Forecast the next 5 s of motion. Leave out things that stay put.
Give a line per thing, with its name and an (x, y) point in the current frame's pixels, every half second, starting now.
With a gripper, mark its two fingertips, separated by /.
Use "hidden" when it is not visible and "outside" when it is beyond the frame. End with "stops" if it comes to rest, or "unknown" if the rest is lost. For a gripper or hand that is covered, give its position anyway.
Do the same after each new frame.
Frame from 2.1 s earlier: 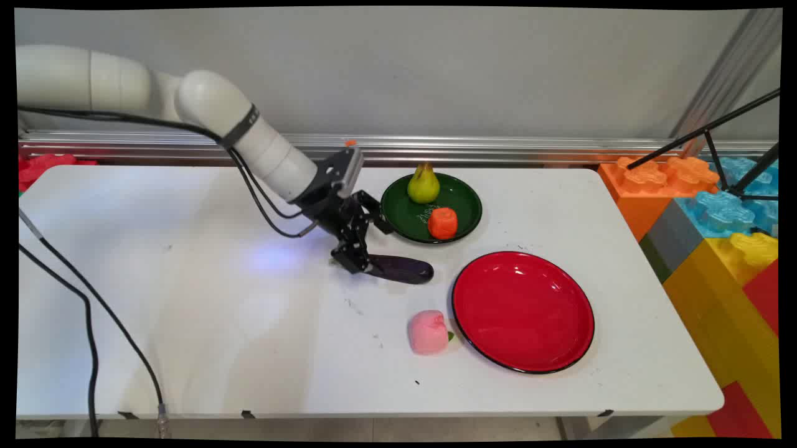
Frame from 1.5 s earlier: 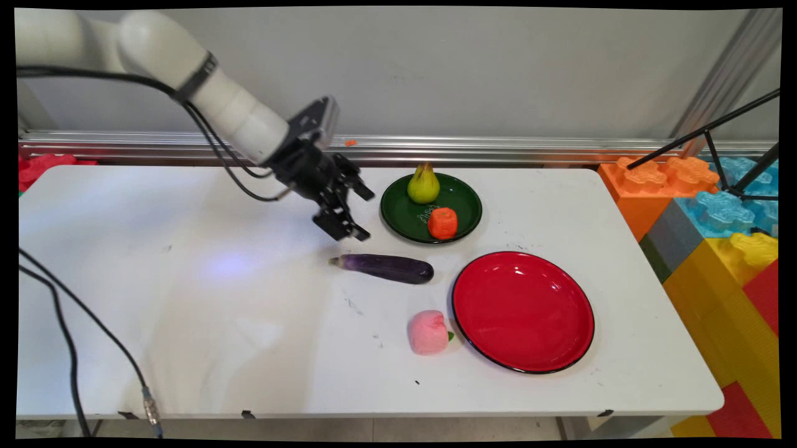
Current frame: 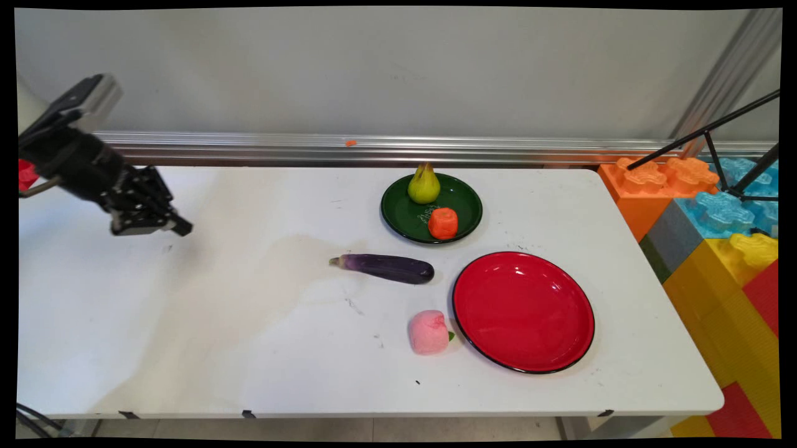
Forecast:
black robot gripper: (186, 231)/(189, 227) (149, 255)/(157, 232) (122, 270)/(139, 225) (140, 259)/(153, 214) (212, 227)/(214, 186) (287, 203)/(278, 166) (347, 194)/(333, 159) (386, 200)/(371, 166) (412, 213)/(399, 181) (429, 221)/(416, 189) (443, 225)/(430, 193)

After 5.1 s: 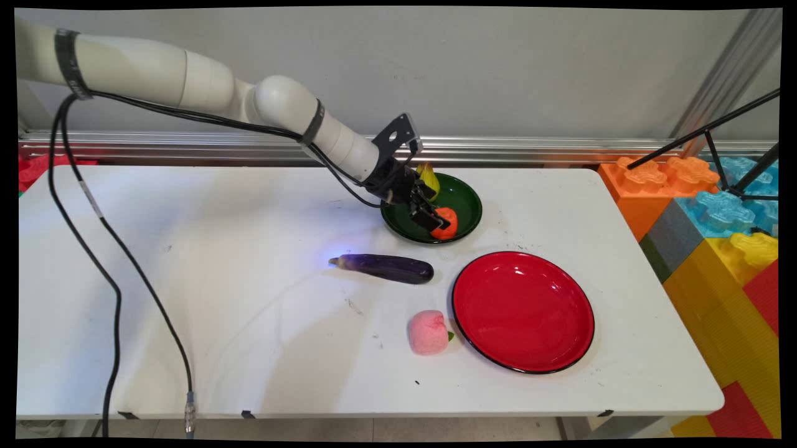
orange toy fruit: (443, 223) (443, 223) (443, 223) (445, 216) (447, 205) (447, 182) (443, 158) (414, 165) (368, 210) (342, 261) (339, 294)
black robot gripper: (447, 225)/(433, 194) (452, 229)/(439, 198) (452, 228)/(444, 205) (453, 219)/(447, 201) (455, 207)/(449, 190) (457, 184)/(450, 166) (456, 159)/(448, 141) (429, 167)/(421, 147) (381, 214)/(375, 190) (354, 266)/(351, 240) (349, 300)/(347, 275)

